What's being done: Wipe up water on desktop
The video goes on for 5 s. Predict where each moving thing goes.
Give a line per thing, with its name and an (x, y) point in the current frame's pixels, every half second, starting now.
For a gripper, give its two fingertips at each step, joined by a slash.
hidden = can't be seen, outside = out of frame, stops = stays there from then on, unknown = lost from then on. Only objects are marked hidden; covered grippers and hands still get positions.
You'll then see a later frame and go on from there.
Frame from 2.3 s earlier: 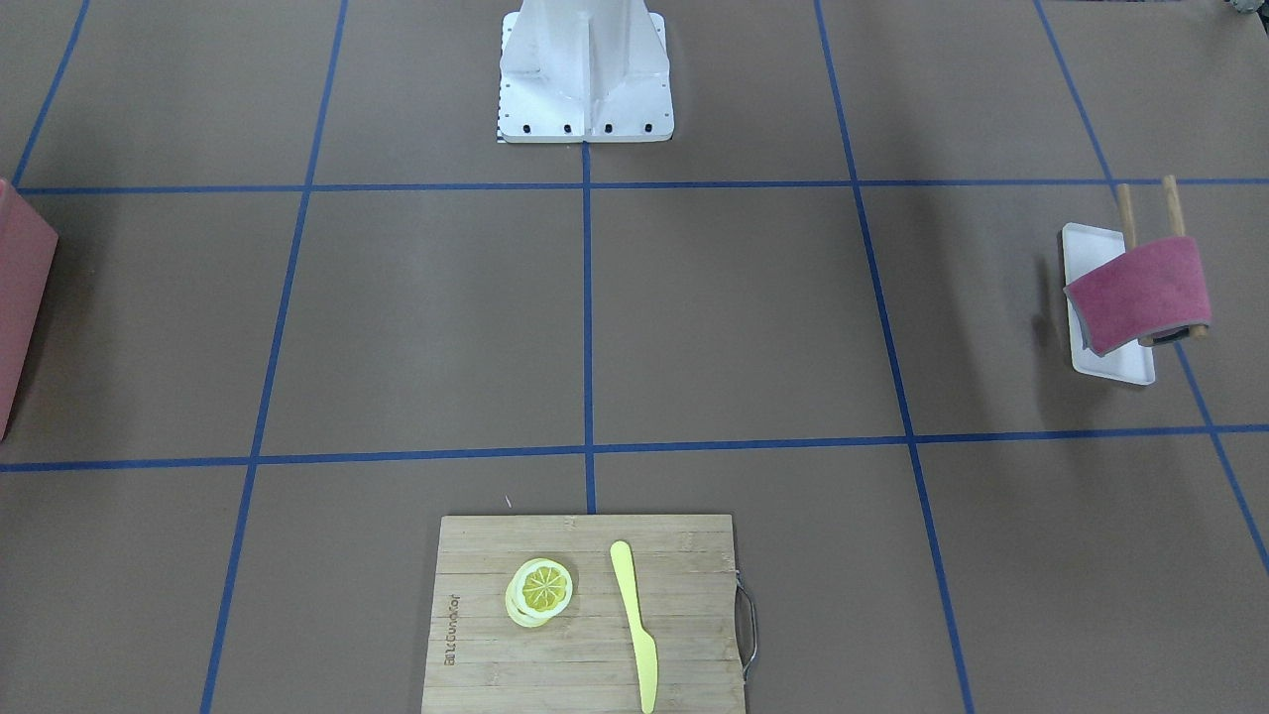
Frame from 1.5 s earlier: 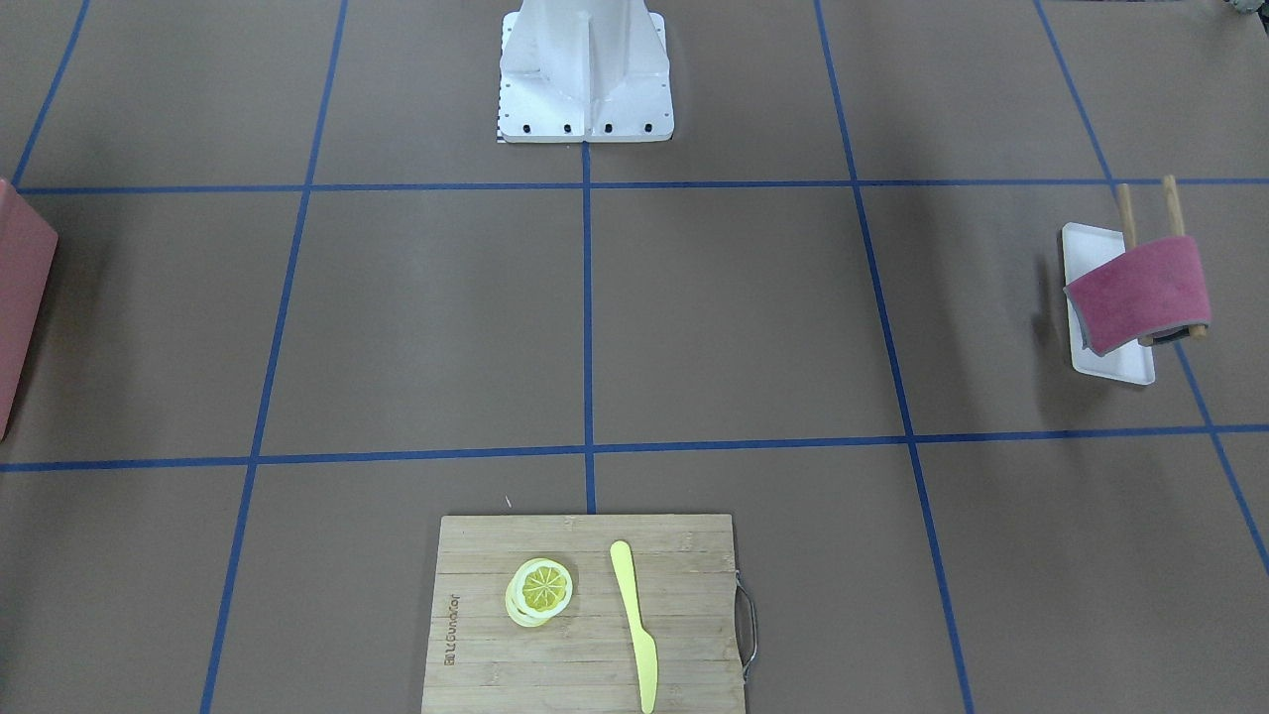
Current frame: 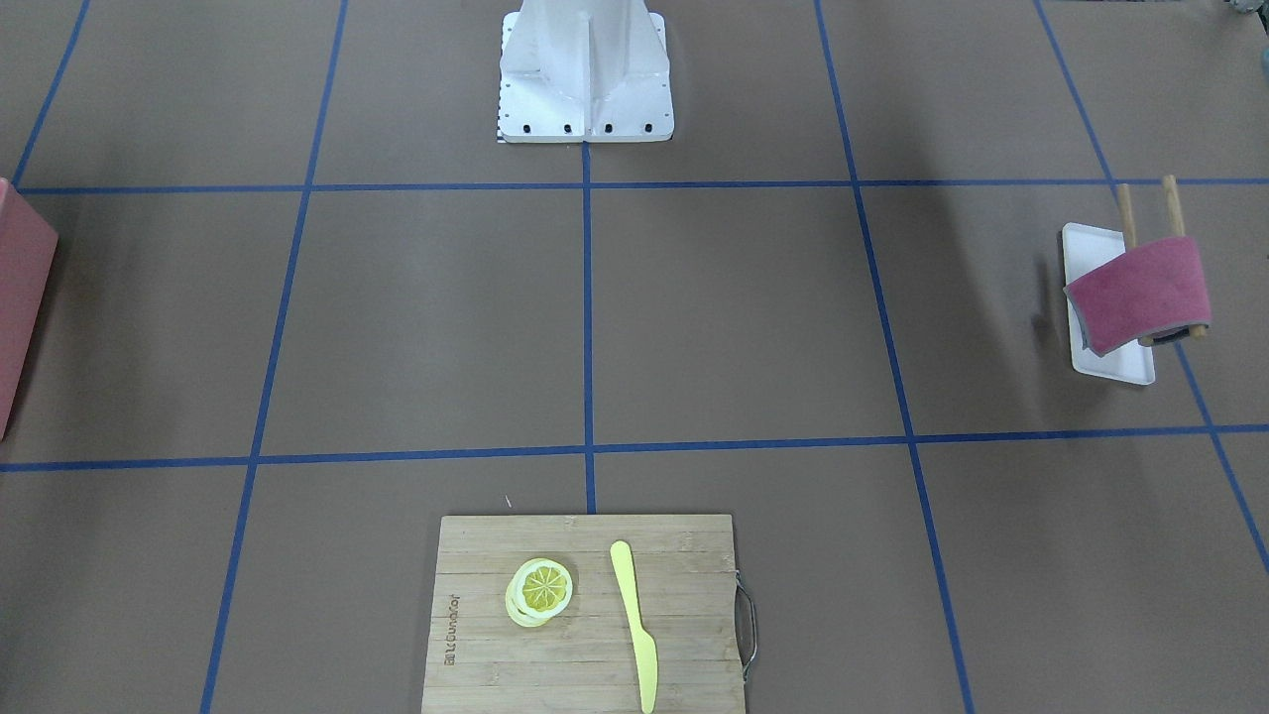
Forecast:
pink cloth: (1138, 294) (1138, 294) (1138, 294) (1139, 294) (1139, 296) (1140, 298) (1162, 319) (1190, 344) (1127, 368) (962, 384) (803, 378)
robot's left gripper: outside outside/(1208, 267) (1236, 287)/(1183, 273) (1208, 289)/(1197, 286) (1205, 291)/(1195, 288) (1196, 288)/(1196, 288) (1212, 289)/(1211, 289) (1245, 320)/(1245, 320) (1188, 341)/(1187, 341) (1008, 376)/(1008, 376) (779, 361)/(779, 361)
robot's right gripper: outside outside outside outside outside outside outside outside (13, 331)/outside (170, 344)/(77, 387) (381, 337)/(299, 382)

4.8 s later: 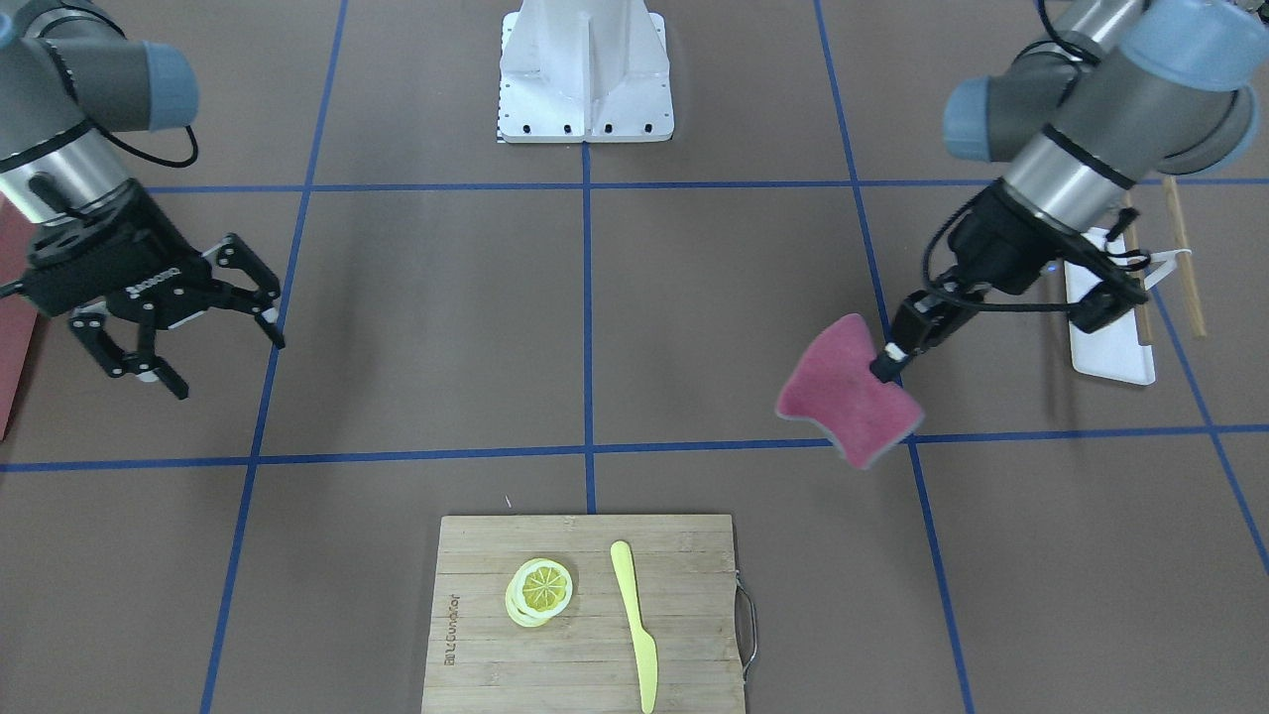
pink cloth: (849, 393) (736, 357) (622, 322) (590, 302) (576, 284) (562, 267) (530, 297) (493, 340) (443, 372) (385, 397) (358, 390)
robot's left gripper: (874, 374)/(874, 374) (689, 335)/(688, 335) (633, 305)/(632, 305) (597, 261)/(597, 261) (581, 238)/(581, 238) (582, 240)/(582, 240) (617, 255)/(592, 252) (807, 330)/(745, 319) (1031, 379)/(950, 362) outside outside
robot's right gripper: (293, 345)/(206, 390) (484, 316)/(408, 357) (550, 285)/(482, 322) (555, 284)/(491, 318) (548, 294)/(497, 322) (529, 311)/(525, 313) (518, 319)/(516, 320) (484, 345)/(481, 346) (402, 389)/(399, 390) (342, 409)/(339, 410) (312, 394)/(309, 395)

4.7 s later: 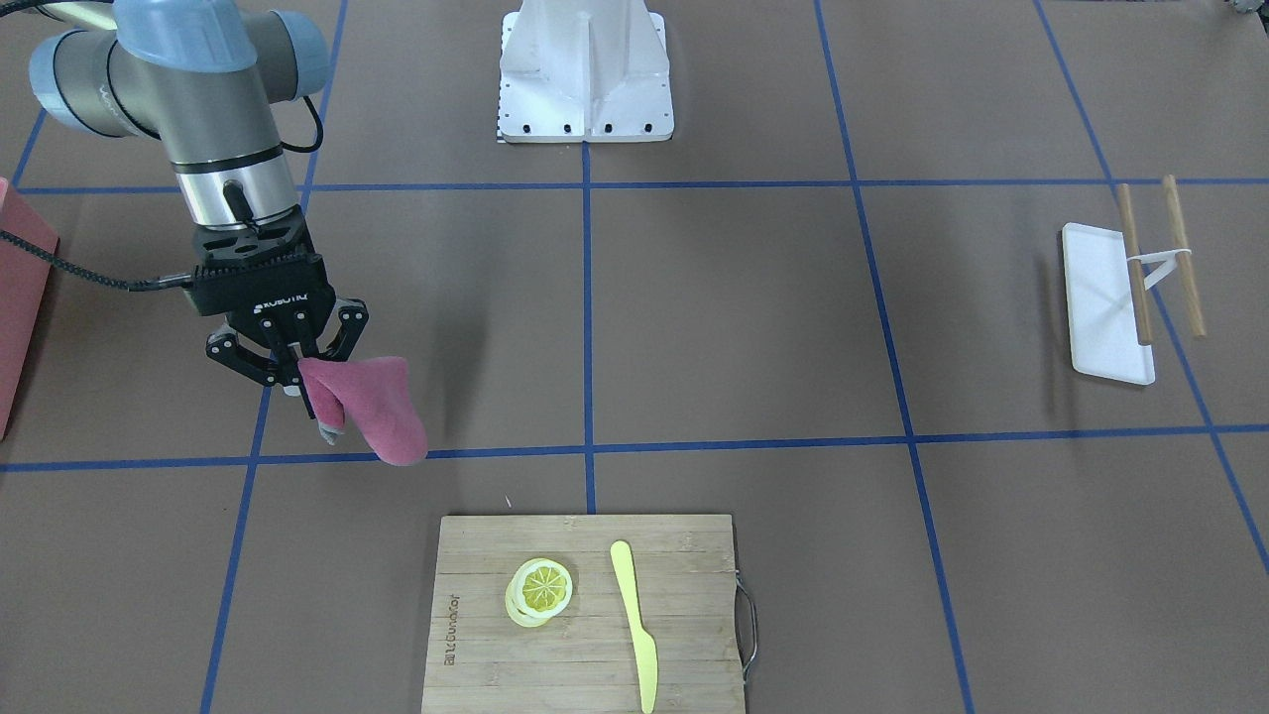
pink cloth: (367, 405) (354, 383) (399, 354) (449, 324) (502, 304) (556, 295) (437, 312) (412, 317) (448, 313) (484, 310) (502, 304)
robot's right gripper: (329, 410)/(327, 411) (305, 373)/(302, 373) (301, 289)/(298, 289) (443, 267)/(441, 267) (588, 274)/(586, 274) (615, 260)/(613, 261) (449, 272)/(447, 272) (255, 280)/(252, 280) (294, 276)/(292, 276) (494, 263)/(492, 263) (600, 246)/(598, 246)

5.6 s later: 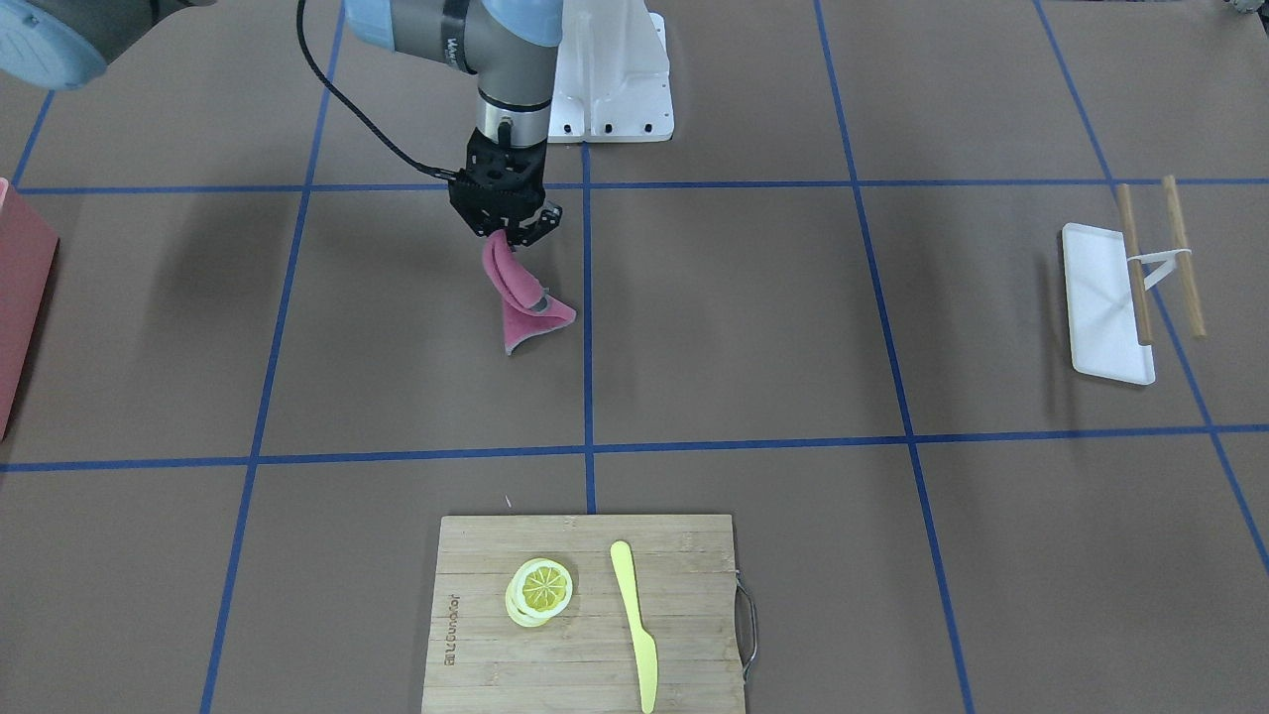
pink cloth: (523, 298) (436, 289) (348, 280) (240, 278) (73, 295) hidden hidden hidden hidden hidden hidden
robot's right gripper: (506, 264)/(504, 264) (355, 255)/(352, 255) (307, 251)/(305, 251) (227, 229)/(224, 228) (9, 214)/(6, 214) outside outside outside outside outside outside

